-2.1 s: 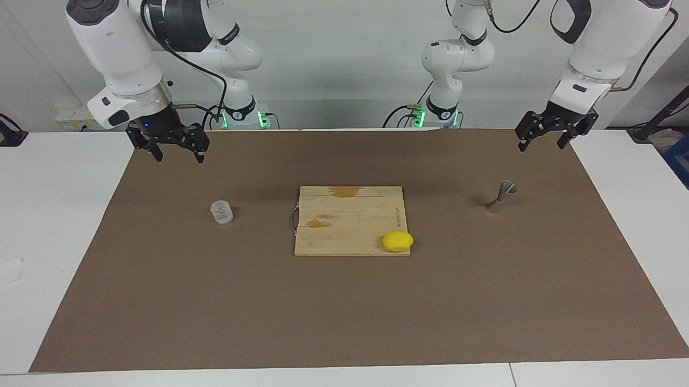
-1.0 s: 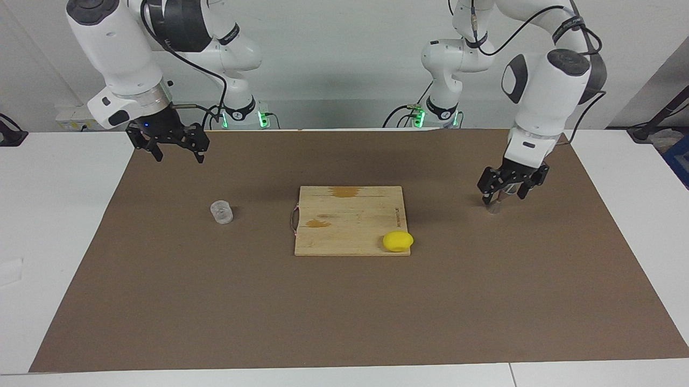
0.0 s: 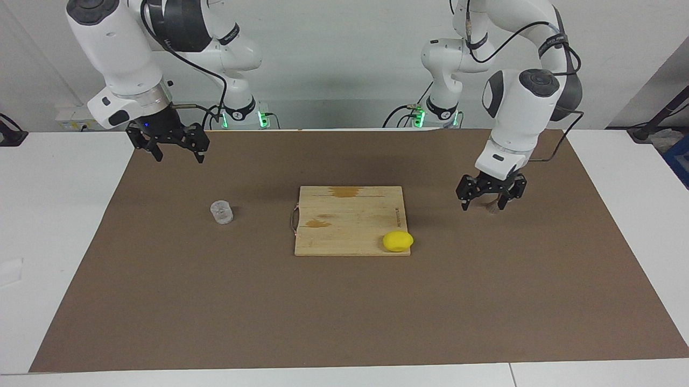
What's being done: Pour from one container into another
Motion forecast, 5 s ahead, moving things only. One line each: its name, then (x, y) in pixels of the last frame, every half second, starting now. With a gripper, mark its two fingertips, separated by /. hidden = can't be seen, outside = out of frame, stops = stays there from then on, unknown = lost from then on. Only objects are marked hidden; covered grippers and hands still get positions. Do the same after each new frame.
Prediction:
robot's left gripper: (466, 208)/(499, 207) (466, 191)/(498, 191) (522, 177)/(549, 194) (533, 163)/(549, 188) (535, 170)/(547, 196) (528, 168)/(540, 195) (512, 172)/(524, 198) (505, 173)/(515, 200) (504, 173)/(514, 199) (504, 179)/(513, 199) (503, 185)/(512, 203)

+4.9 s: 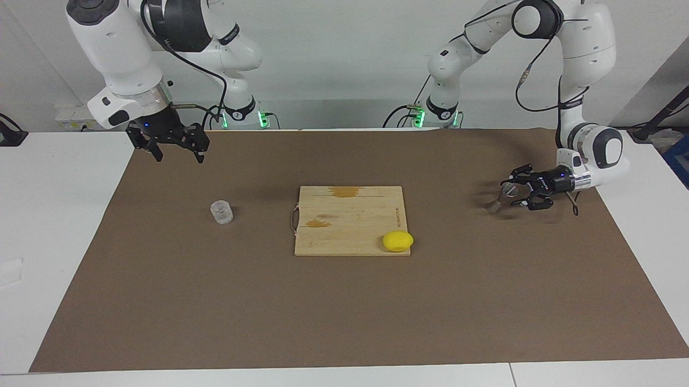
metal jigger: (502, 198) (502, 198) (502, 198) (501, 198) (488, 197) (461, 196) (432, 187) (398, 177) (348, 180) (333, 195) (326, 208)
robot's left gripper: (503, 185)/(513, 203) (503, 185)/(512, 203) (503, 184)/(512, 202) (503, 185)/(512, 201) (502, 184)/(509, 198) (466, 181)/(469, 196) (435, 173)/(435, 189) (403, 158)/(401, 174) (347, 165)/(347, 182) (328, 186)/(332, 201) (319, 193)/(324, 206)

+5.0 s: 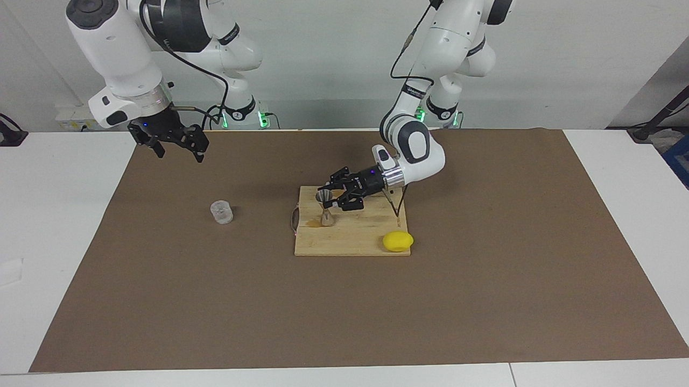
small clear cup: (222, 212) (222, 212) (222, 212) (222, 212) (222, 212) (222, 212) (222, 212) (222, 212) (223, 211) (258, 206) (289, 200)
robot's left gripper: (319, 193)/(324, 206) (318, 196)/(324, 209) (324, 197)/(333, 217) (349, 200)/(359, 223) (378, 195)/(388, 216) (439, 186)/(446, 204) (505, 169)/(511, 190) (545, 155)/(555, 179) (548, 158)/(557, 178) (559, 163)/(581, 183) (539, 156)/(575, 176)
robot's right gripper: (164, 155)/(200, 159) (173, 156)/(192, 174) (190, 182)/(194, 208) (200, 194)/(202, 220) (206, 197)/(208, 222) (216, 200)/(217, 224) (221, 200)/(223, 223) (224, 207)/(224, 220) (227, 205)/(226, 218) (266, 202)/(265, 216) (289, 197)/(288, 211)

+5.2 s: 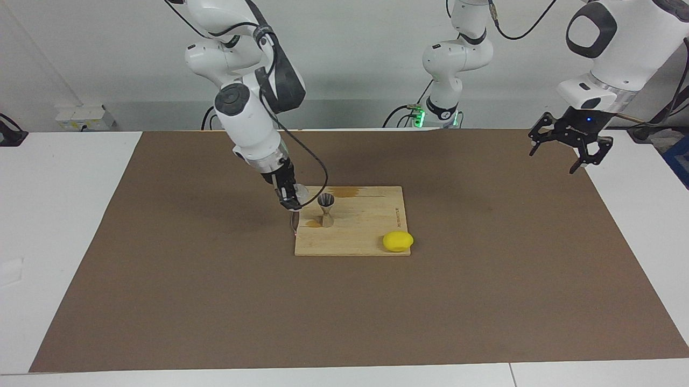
small clear cup: (299, 197) (303, 194) (304, 194) (304, 196) (304, 198) (306, 198) (308, 197) (307, 198) (302, 200) (287, 205) (257, 211)
robot's left gripper: (534, 154)/(571, 169) (528, 146)/(563, 153) (527, 147)/(560, 147) (531, 151)/(564, 148) (522, 155)/(557, 152) stops
robot's right gripper: (296, 194)/(297, 208) (301, 190)/(306, 202) (301, 189)/(308, 201) (304, 193)/(311, 205) (304, 197)/(314, 208) (303, 199)/(313, 208) (305, 196)/(315, 206) (306, 195)/(315, 205) (304, 195)/(310, 207) (280, 204)/(281, 218) (242, 209)/(242, 223)

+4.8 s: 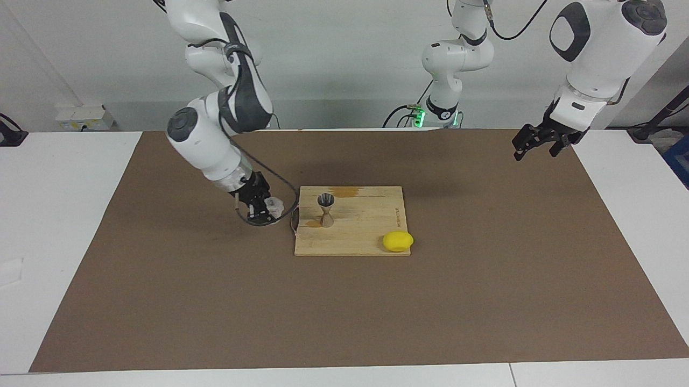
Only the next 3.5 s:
small clear cup: (272, 209) (238, 213) (229, 215) stops
robot's right gripper: (252, 208)/(251, 223) (237, 208)/(238, 222) (230, 210)/(231, 222) (217, 202)/(217, 226) (216, 188)/(228, 207) (193, 184)/(222, 188) (157, 168)/(195, 170) (153, 158)/(191, 161)

